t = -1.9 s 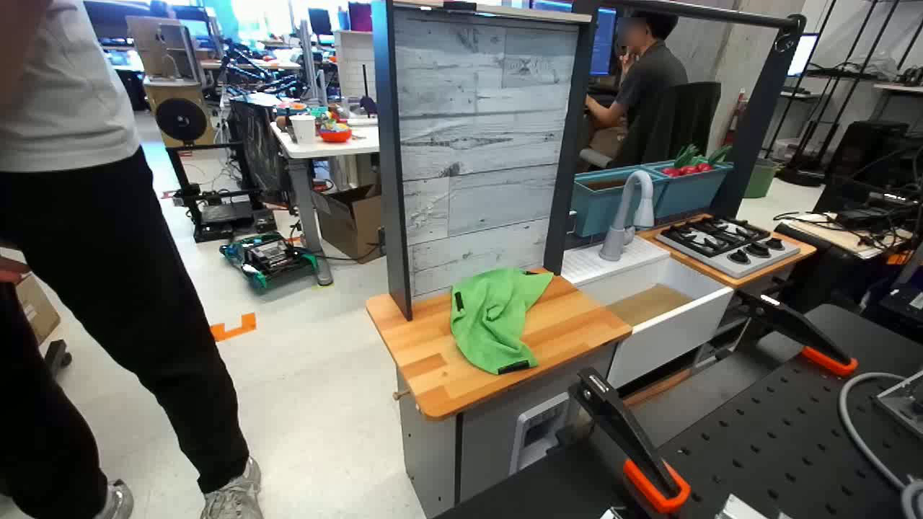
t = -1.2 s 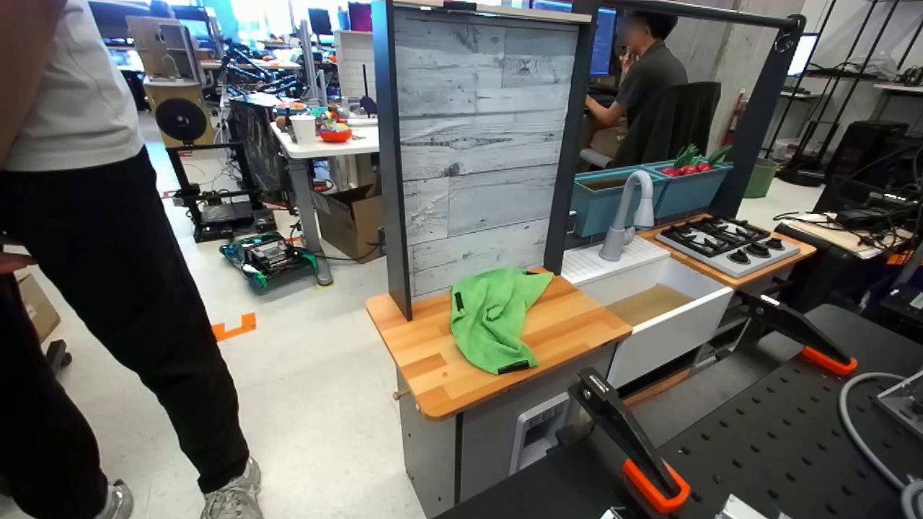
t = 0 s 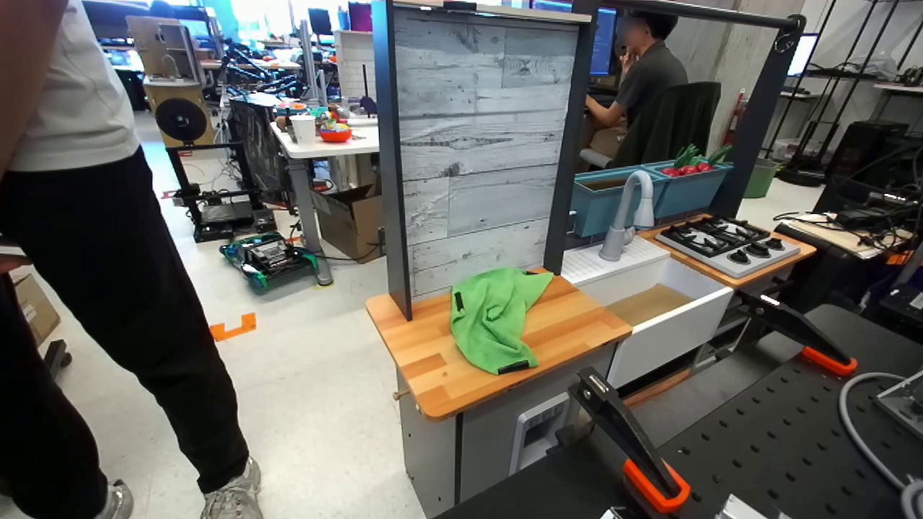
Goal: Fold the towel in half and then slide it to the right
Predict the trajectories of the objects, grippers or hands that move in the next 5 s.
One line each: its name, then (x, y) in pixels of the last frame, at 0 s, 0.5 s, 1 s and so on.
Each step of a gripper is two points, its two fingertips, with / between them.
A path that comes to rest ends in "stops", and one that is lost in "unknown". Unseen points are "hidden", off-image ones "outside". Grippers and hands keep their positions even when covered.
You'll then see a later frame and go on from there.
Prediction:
gripper: outside (692, 123)/(613, 116) (652, 205)/(599, 217) (630, 238)/(588, 255) (629, 240)/(587, 257) (602, 275)/(574, 306) (565, 301)/(553, 342) (523, 333)/(520, 380) (507, 351)/(510, 397) (506, 367)/(509, 389) (508, 383)/(509, 388)

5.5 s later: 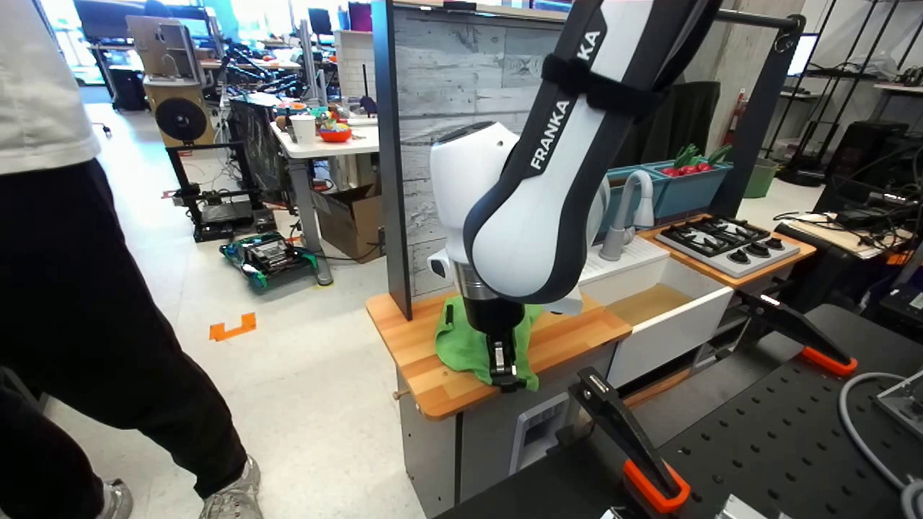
green towel: (490, 336) (494, 314) (498, 302) (506, 297) (514, 293) (521, 291) (518, 296) (508, 300) (488, 308) (480, 316) (482, 319)
gripper: (509, 383)/(509, 388) (501, 343)/(500, 348) (510, 292)/(509, 296) (532, 262)/(530, 265) (548, 254)/(546, 257) (563, 272)/(561, 274) (563, 294)/(561, 296) (556, 298)/(546, 307) (549, 297)/(527, 317) (544, 306)/(518, 327) (554, 300)/(524, 321)

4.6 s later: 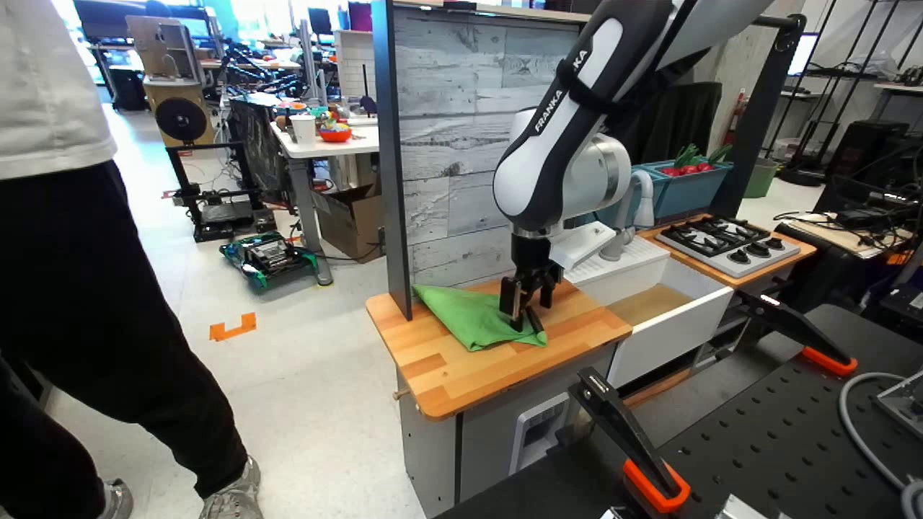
green towel: (479, 317) (483, 320) (483, 320) (483, 320) (483, 320) (483, 320) (483, 320) (487, 319) (493, 317) (507, 309) (544, 298)
gripper: (545, 307)/(518, 329) (558, 295)/(528, 315) (584, 263)/(547, 276) (587, 264)/(550, 277) (587, 265)/(550, 278) (565, 267)/(527, 278) (520, 287)/(479, 298) (504, 309)/(462, 320) (514, 316)/(473, 327) (528, 308)/(488, 318) (563, 298)/(524, 305)

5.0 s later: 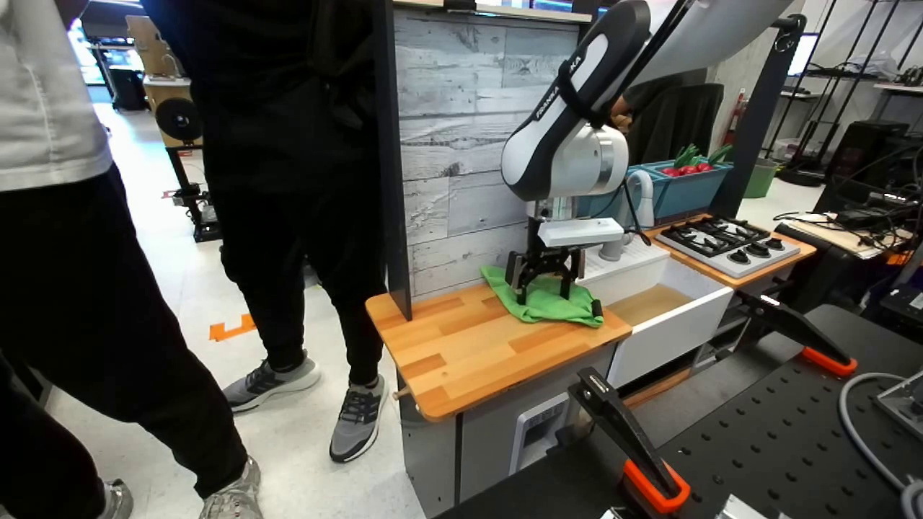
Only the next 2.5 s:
green towel: (544, 298) (549, 297) (545, 297) (529, 301) stops
gripper: (563, 298)/(524, 305) (568, 298)/(529, 304) (565, 298)/(526, 304) (542, 301)/(502, 309) (542, 293)/(500, 303) (548, 291)/(505, 301)

